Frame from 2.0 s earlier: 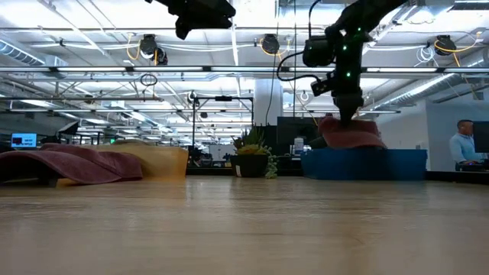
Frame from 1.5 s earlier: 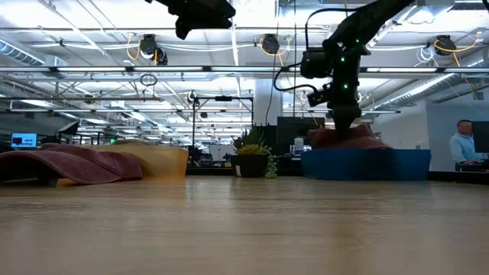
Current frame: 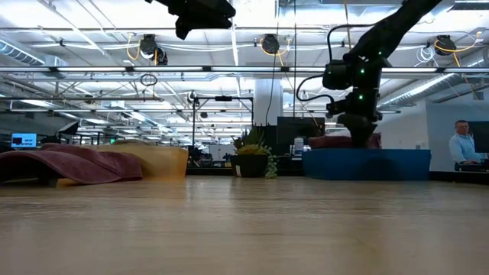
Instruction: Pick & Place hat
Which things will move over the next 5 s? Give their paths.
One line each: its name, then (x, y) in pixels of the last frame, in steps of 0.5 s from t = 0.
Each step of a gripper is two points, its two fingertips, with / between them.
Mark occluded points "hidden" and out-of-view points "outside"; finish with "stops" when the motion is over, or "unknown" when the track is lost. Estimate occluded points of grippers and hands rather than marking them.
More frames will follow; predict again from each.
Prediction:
maroon baseball cap: (67, 164) (67, 164) (67, 164) (67, 164) (67, 164) (67, 164) (67, 164) (67, 164) (65, 165) (65, 165) (86, 163)
robot's left gripper: (234, 24)/(237, 15) (234, 24)/(237, 15) (234, 24)/(237, 15) (234, 24)/(236, 15) (213, 58)/(217, 50) (113, 80)/(114, 78) (83, 115)/(86, 117) (68, 146)/(66, 150) (58, 148)/(56, 148) (67, 151)/(65, 150) (101, 146)/(100, 146)
robot's right gripper: (367, 149)/(368, 148) (365, 155)/(366, 154) (355, 130)/(358, 128) (344, 104)/(348, 105) (337, 112)/(333, 116) (369, 100)/(358, 107) (387, 93)/(370, 100) (382, 88)/(366, 95) (384, 89)/(367, 97) (387, 93)/(371, 101) (391, 98)/(376, 106)

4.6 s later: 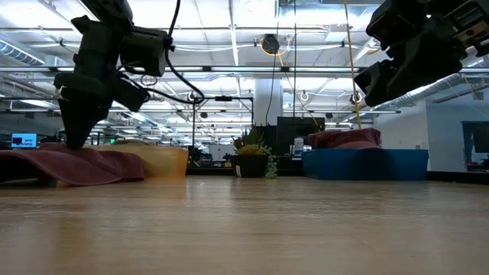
maroon baseball cap: (65, 165) (115, 161) (246, 149) (319, 154) (322, 167) (322, 167) (322, 168) (323, 170) (334, 161) (348, 123) (346, 113)
robot's left gripper: (69, 151)/(67, 151) (130, 139)/(130, 139) (242, 128)/(242, 128) (316, 124)/(317, 122) (266, 137)/(268, 134) (245, 100)/(247, 94) (237, 51)/(237, 39) (234, 47)/(234, 35) stops
robot's right gripper: (387, 93)/(371, 101) (390, 96)/(374, 105) (393, 101)/(378, 110) (416, 113)/(399, 120) (383, 104)/(370, 111) (345, 104)/(339, 110) (314, 138)/(313, 139) (318, 156)/(315, 157) (338, 160)/(338, 160) (355, 87)/(355, 87) (353, 73)/(353, 73)

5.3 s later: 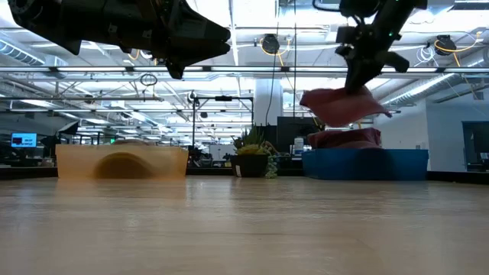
maroon baseball cap: (345, 106) (349, 124) (352, 138) (350, 139) (351, 137) (347, 142) (343, 146) (343, 144) stops
robot's left gripper: (232, 45)/(232, 34) (232, 45)/(232, 34) (232, 45)/(231, 34) (232, 45)/(231, 34) (231, 45)/(231, 34) (232, 44)/(231, 32) (231, 45)/(231, 34) (231, 49)/(230, 39) (230, 51)/(229, 41) (238, 28)/(239, 15) (229, 39)/(231, 29)
robot's right gripper: (349, 89)/(349, 89) (355, 113)/(355, 113) (358, 124)/(358, 124) (355, 123)/(354, 122) (351, 99)/(352, 97) (363, 138)/(365, 136) (369, 156)/(372, 155) (365, 141)/(368, 140) (360, 108)/(363, 108) (347, 75)/(347, 78) (353, 81)/(352, 81)

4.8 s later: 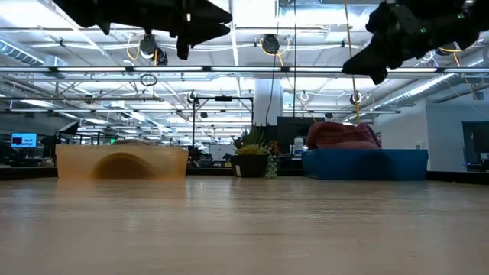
robot's left gripper: (233, 27)/(235, 17) (208, 78)/(213, 70) (128, 149)/(139, 148) (100, 165)/(110, 168) (107, 162)/(118, 165) (99, 167)/(108, 170) (172, 96)/(177, 90) (174, 42)/(174, 33) (134, 37)/(134, 36) (125, 60)/(125, 60) (126, 66)/(126, 66)
robot's right gripper: (345, 65)/(345, 68) (356, 83)/(356, 83) (357, 80)/(357, 80) (357, 81)/(357, 81) (358, 82)/(358, 82) (358, 83)/(358, 83) (360, 82)/(360, 82) (365, 75)/(365, 75) (376, 58)/(376, 58) (393, 57)/(393, 57) (401, 55)/(401, 55)

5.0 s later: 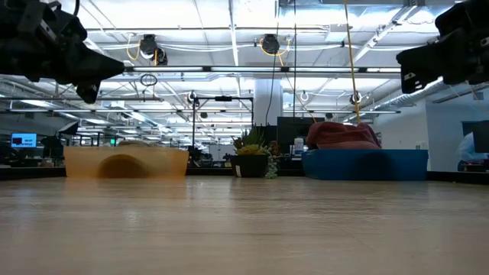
robot's left gripper: (126, 66)/(126, 66) (128, 76)/(128, 76) (125, 94)/(125, 94) (123, 75)/(122, 75) (125, 90)/(124, 89) (125, 89)/(125, 88) (123, 88)/(123, 88) stops
robot's right gripper: (401, 55)/(401, 55) (400, 60)/(400, 60) (400, 72)/(400, 72) stops

